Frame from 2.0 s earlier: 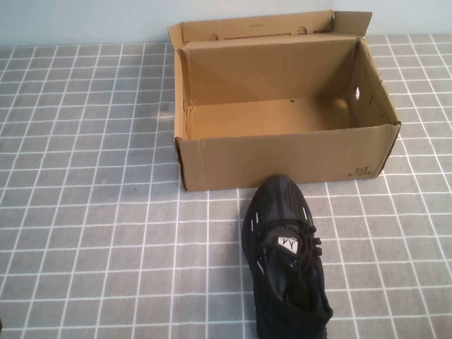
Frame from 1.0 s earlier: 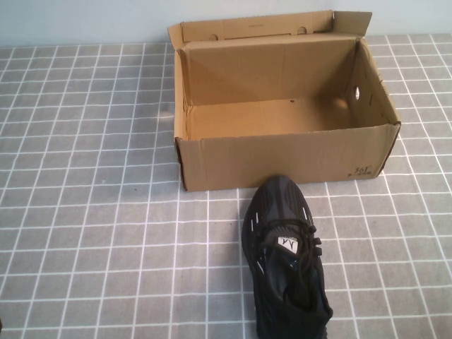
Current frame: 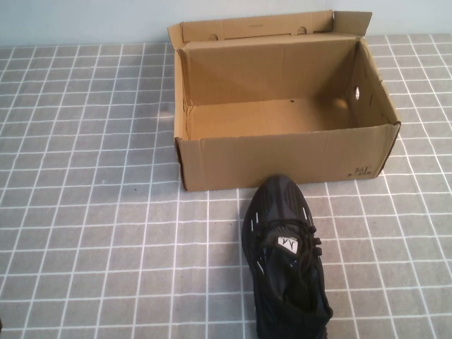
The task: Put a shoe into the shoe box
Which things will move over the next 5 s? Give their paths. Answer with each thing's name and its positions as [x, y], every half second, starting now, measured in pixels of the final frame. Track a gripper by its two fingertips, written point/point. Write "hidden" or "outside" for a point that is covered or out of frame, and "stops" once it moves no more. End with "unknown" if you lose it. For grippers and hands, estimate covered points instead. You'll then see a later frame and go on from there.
robot's right gripper: outside [432, 207]/[432, 207] [294, 264]/[294, 262] [283, 259]/[294, 223] [276, 260]/[286, 224] [282, 246]/[296, 214] [279, 253]/[296, 213] [281, 266]/[293, 223] [282, 245]/[293, 203] [281, 244]/[289, 214] [289, 233]/[289, 232]

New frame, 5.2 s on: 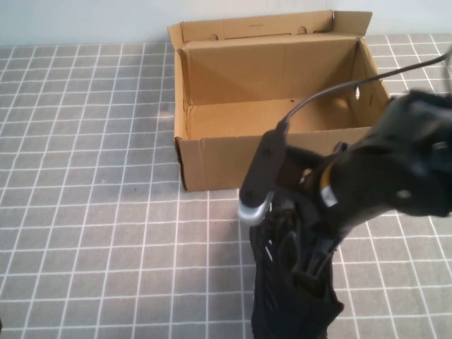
black sneaker: [292, 257] [347, 249] [323, 236] [318, 241] [312, 246] [286, 217] [260, 188] [257, 163] [255, 138] [252, 118] [250, 117]
robot's left gripper: outside outside outside outside outside [42, 223]/[42, 223] [99, 154]/[99, 154] [200, 141]/[200, 141] [227, 146]/[249, 171] [205, 102]/[247, 147] [216, 117]/[257, 151]
robot's right gripper: [298, 227]/[298, 227] [347, 191]/[348, 190] [336, 170]/[337, 169] [330, 177]/[331, 176] [321, 180]/[321, 179] [300, 157]/[300, 156] [273, 115]/[274, 114] [278, 98]/[279, 98] [294, 81]/[294, 80] [267, 61]/[268, 61] [259, 59]/[259, 58]

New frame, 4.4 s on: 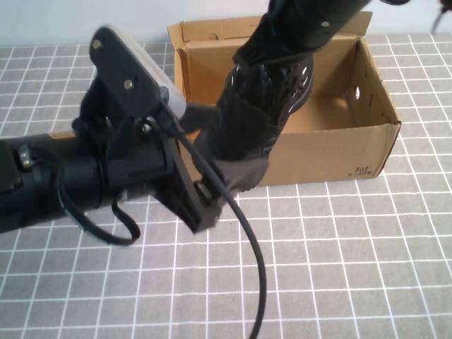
black sneaker: [253, 119] [250, 117] [248, 116] [244, 115] [242, 113] [251, 114] [256, 128] [263, 117] [273, 84] [276, 57] [273, 63]
robot's left gripper: [214, 117]/[254, 164] [214, 114]/[256, 151] [202, 103]/[244, 137] [204, 97]/[247, 132] [203, 98]/[235, 120] [218, 110]/[223, 114] [224, 119]/[227, 122] [226, 115]/[229, 118] [240, 47]/[242, 50] [252, 24]/[254, 26] [250, 35]/[252, 38]
robot's right gripper: [269, 59]/[270, 59] [260, 58]/[261, 57] [255, 60]/[256, 59] [250, 63]/[250, 62] [249, 63]/[249, 63] [251, 68]/[252, 68] [251, 71]/[254, 69] [254, 53]/[273, 41] outside [414, 12]/[414, 12] outside

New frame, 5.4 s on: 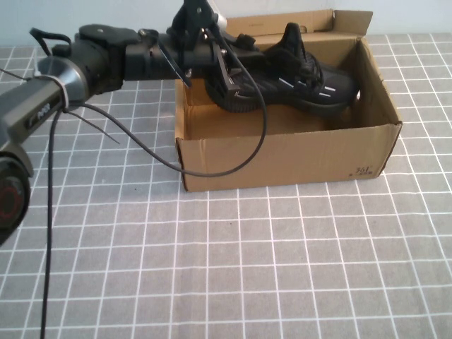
black sneaker: [280, 80] [280, 95] [275, 100] [270, 109] stops
robot's left gripper: [258, 56]/[259, 58] [256, 72]/[258, 74] [246, 63]/[253, 74] [231, 16]/[252, 24] [261, 69]/[287, 78] [258, 94]/[285, 98] [257, 85]/[283, 89] [255, 78]/[281, 83] [258, 80]/[284, 82] [258, 85]/[283, 86] [269, 86]/[272, 86]

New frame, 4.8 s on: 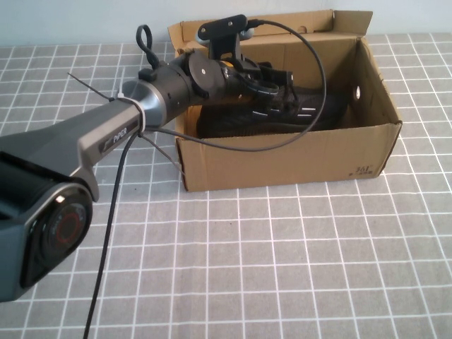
robot's left gripper: [265, 82]/[277, 81] [271, 86]/[271, 86] [270, 82]/[270, 82] [269, 80]/[269, 80] [274, 74]/[274, 74] [271, 76]/[275, 76] [253, 72]/[281, 77] [247, 17]/[253, 20] outside [21, 108]/[22, 108] [10, 272]/[10, 272]

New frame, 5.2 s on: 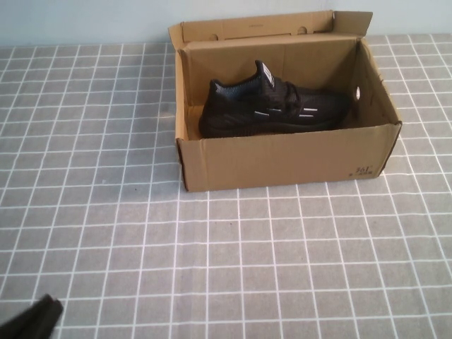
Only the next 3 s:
robot's left gripper: [51, 302]/[51, 302] [67, 324]/[67, 324] [68, 324]/[68, 324] [68, 325]/[68, 325] [68, 325]/[68, 325] [68, 325]/[68, 325] [63, 320]/[63, 320]

